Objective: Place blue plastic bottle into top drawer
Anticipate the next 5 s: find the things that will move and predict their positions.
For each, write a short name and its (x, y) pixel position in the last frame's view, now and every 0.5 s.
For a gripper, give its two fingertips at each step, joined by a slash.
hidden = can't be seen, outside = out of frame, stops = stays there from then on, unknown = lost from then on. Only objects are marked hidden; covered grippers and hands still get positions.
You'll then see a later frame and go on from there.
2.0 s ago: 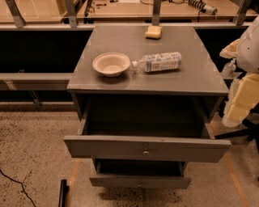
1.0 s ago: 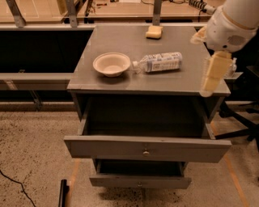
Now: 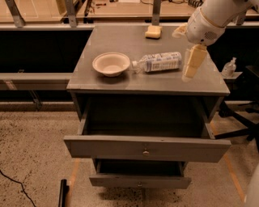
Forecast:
clear plastic bottle with blue label: (158, 62) (158, 62) (158, 62) (158, 62) (158, 62) (158, 63) (158, 64) (161, 62) (163, 60) (165, 58) (167, 55)
robot gripper: (186, 79)/(173, 35) (181, 77)/(169, 35) (176, 73)/(166, 33) (175, 75)/(166, 37) (172, 76)/(164, 43) (167, 78)/(160, 51) (163, 73)/(159, 55) (166, 71)/(162, 53) (168, 69)/(165, 50) (170, 68)/(167, 48) (172, 66)/(170, 46)

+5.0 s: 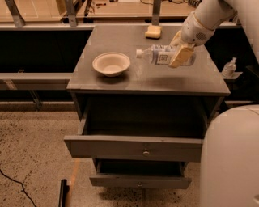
clear plastic bottle with blue label: (167, 55) (170, 64) (172, 78) (173, 91) (171, 104) (169, 109) (168, 115) (166, 116) (166, 118) (168, 120) (174, 127)
robot gripper: (172, 66)/(170, 46) (173, 76)/(172, 53) (175, 91)/(176, 68) (175, 103)/(177, 81) (174, 116)/(174, 95) (173, 121)/(171, 100) (173, 125)/(170, 105) (170, 126)/(168, 106) (170, 127)/(168, 107) stops

